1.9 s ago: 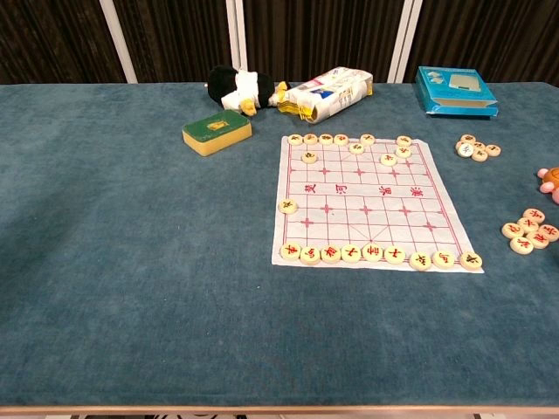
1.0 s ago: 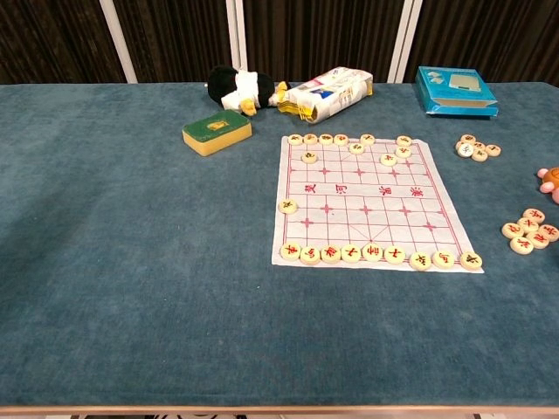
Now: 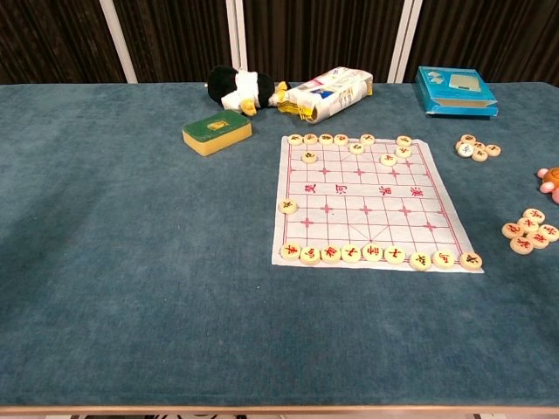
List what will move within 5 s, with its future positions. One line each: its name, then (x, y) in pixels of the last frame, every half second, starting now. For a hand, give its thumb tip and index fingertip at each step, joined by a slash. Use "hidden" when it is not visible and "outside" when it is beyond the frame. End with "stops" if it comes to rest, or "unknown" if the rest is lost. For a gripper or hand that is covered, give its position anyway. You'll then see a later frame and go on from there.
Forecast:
right robot hand: outside (467, 215)/(417, 145) (372, 237)/(342, 183) (321, 251)/(304, 204) (310, 247)/(300, 206) (304, 254)/(297, 217) (299, 259)/(295, 226) (298, 263)/(295, 233) (294, 266)/(292, 238) (290, 266)/(289, 241) (285, 266)/(285, 244)

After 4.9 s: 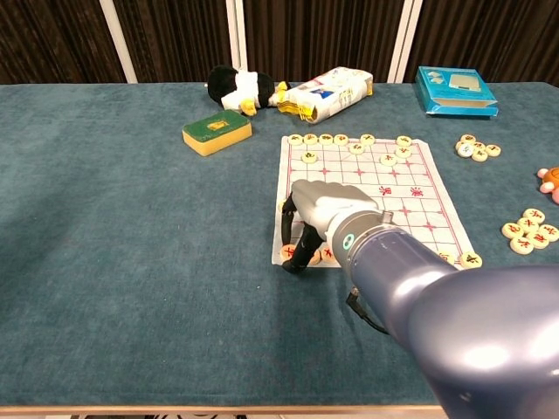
round wooden xiangqi piece with red chariot character: (290, 253) (288, 254) (283, 246) (275, 216) (266, 200) (267, 189) (280, 191) (288, 194) (289, 197) stops
right robot hand: (286, 265)/(286, 244) (283, 267)/(284, 244) (278, 259)/(280, 236) (270, 229)/(272, 207) (261, 210)/(263, 191) (262, 199)/(264, 181) (275, 201)/(277, 182) (283, 205)/(285, 186) (283, 207)/(285, 189) stops

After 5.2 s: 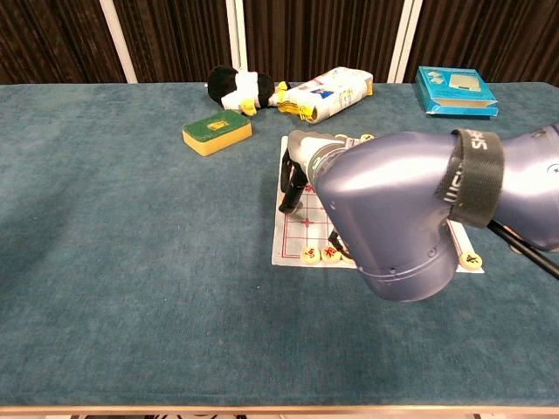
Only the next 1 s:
right robot hand: (282, 209)/(283, 191) (272, 199)/(271, 172) (355, 122)/(344, 73)

